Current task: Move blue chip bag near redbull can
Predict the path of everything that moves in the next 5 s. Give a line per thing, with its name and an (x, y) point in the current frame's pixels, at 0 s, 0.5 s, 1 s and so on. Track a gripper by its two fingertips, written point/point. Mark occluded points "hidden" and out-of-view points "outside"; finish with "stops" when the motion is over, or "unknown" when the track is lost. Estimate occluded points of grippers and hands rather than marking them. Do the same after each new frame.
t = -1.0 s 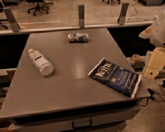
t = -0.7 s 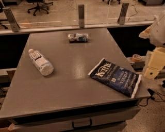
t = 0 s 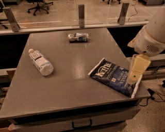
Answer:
blue chip bag: (116, 78) (116, 78) (116, 78) (117, 77) (117, 76) (118, 75) (121, 68) (126, 56) (125, 53) (114, 47) (103, 40)
robot gripper with yellow fingers: (131, 82)/(131, 63) (123, 88)/(124, 71) (119, 88)/(122, 74) (118, 85)/(121, 75) (118, 82)/(120, 75) (118, 79)/(120, 75) (122, 72)/(124, 69) (128, 59)/(130, 56) (128, 55)/(129, 53) (116, 50)/(117, 47) (106, 43)/(106, 40)

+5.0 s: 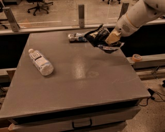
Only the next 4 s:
blue chip bag: (103, 40) (103, 36) (104, 34) (103, 34) (101, 34) (100, 42) (100, 45) stops
robot gripper with yellow fingers: (106, 43)/(106, 40) (105, 38)/(105, 36) (105, 37)/(106, 35) (104, 37)/(104, 35) (102, 37)/(103, 34) (97, 40)/(99, 35) (100, 39)/(102, 34) (113, 36)/(115, 30) (132, 28)/(133, 23)

